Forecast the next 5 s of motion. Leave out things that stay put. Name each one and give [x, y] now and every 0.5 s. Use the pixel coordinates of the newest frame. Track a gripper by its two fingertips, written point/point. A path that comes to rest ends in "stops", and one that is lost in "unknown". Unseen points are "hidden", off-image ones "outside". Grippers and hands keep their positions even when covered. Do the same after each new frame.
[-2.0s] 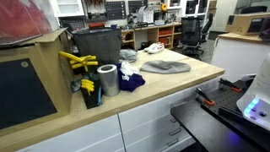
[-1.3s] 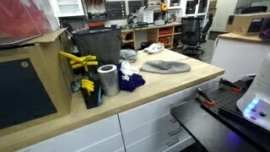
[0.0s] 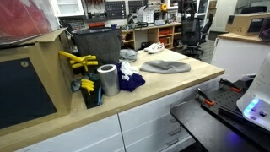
grey towel: [165, 67] [165, 67] [165, 67] [165, 67] [165, 67] [165, 67] [165, 67] [165, 67] [166, 66] [170, 64] [175, 63]
gripper: [192, 21]/[184, 21] [190, 31]/[182, 32] [187, 33]/[179, 34] [184, 43]/[177, 45] [183, 50]/[176, 52] [178, 57]/[174, 58] [170, 62]/[170, 62] [166, 65]/[166, 65] [170, 63]/[170, 63] [179, 60]/[179, 60] [185, 58]/[185, 58]

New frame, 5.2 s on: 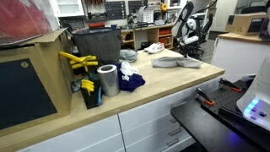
gripper: [186, 58]/[186, 58] [187, 46]/[182, 48] [194, 35]/[188, 38] [198, 36]/[192, 38] [198, 36]/[192, 38] [198, 36]/[192, 38] [201, 40]/[195, 42] [200, 44]/[195, 45] [192, 48]/[188, 49] [183, 53]/[179, 54] [182, 57]/[180, 57]

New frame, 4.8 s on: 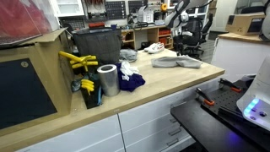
gripper: [182, 55]/[179, 56] [182, 59]/[181, 59] [181, 57]/[181, 57] [178, 55]/[178, 55] [177, 56]/[177, 56] [181, 58]/[181, 58] [191, 61]/[191, 61] [194, 64]/[195, 63] [188, 56]/[189, 55] [180, 60]/[179, 60] [174, 63]/[172, 63]

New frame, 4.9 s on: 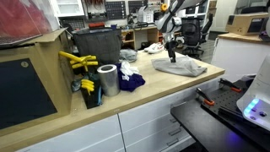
gripper: [175, 63]/[173, 63] [174, 64]/[172, 64] [174, 64]/[172, 64] [174, 65]/[171, 64] [175, 65]/[172, 65] [175, 67]/[172, 66] [174, 67]/[173, 67] [172, 64]/[172, 64] [172, 65]/[172, 65] [173, 69]/[173, 68] [175, 69]/[173, 66]

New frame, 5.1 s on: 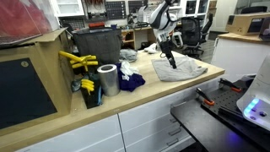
grey towel: [178, 69] [178, 69] [178, 69] [178, 69] [178, 69] [178, 68] [176, 68] [173, 67] stops
gripper: [175, 69]/[172, 65] [175, 60]/[173, 58] [173, 56]/[171, 57] [170, 59]/[170, 59] [169, 60]/[169, 60] [167, 60]/[167, 60] [165, 60]/[164, 60] [159, 59]/[159, 59] [158, 57]/[158, 57] [169, 50]/[165, 51] [180, 49]/[176, 49]

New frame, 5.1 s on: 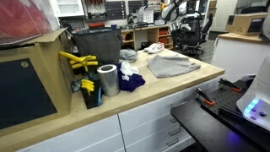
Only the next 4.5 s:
gripper: [182, 51]/[178, 51] [186, 58]/[184, 58] [191, 62]/[189, 62] [196, 65]/[195, 65] [197, 65]/[197, 65] [196, 62]/[196, 63] [197, 63]/[198, 64] [200, 66]/[201, 67] [199, 65]/[199, 65] [204, 62]/[205, 62]

